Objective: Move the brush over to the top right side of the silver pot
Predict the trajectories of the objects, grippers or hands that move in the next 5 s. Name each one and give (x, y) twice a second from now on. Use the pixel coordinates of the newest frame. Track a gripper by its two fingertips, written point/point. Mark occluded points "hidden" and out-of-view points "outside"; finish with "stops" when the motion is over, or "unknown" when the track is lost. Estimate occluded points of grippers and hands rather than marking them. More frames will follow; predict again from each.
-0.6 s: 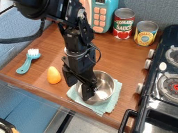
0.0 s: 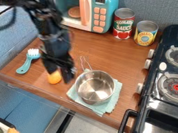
teal brush with white bristles: (29, 61) (29, 61) (29, 61) (29, 61) (29, 61) (32, 61) (36, 61) (41, 60) (44, 60) stops
black robot gripper: (51, 72)/(67, 82) (38, 67)/(53, 76) (25, 63)/(40, 70) (15, 60)/(29, 66) (20, 64)/(31, 68) (31, 62)/(40, 65) (47, 55)/(54, 58) (63, 49)/(68, 51) (63, 46)/(70, 48) (38, 47)/(54, 51) (34, 50)/(50, 54)

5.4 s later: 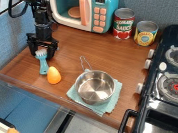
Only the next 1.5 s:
teal brush with white bristles: (42, 61) (48, 59) (75, 49) (102, 40)
orange plastic egg: (54, 76) (54, 76) (57, 78) (59, 80)
black robot gripper: (35, 55)/(49, 59) (41, 53)/(54, 57) (69, 44)/(82, 47) (96, 35)/(109, 38)

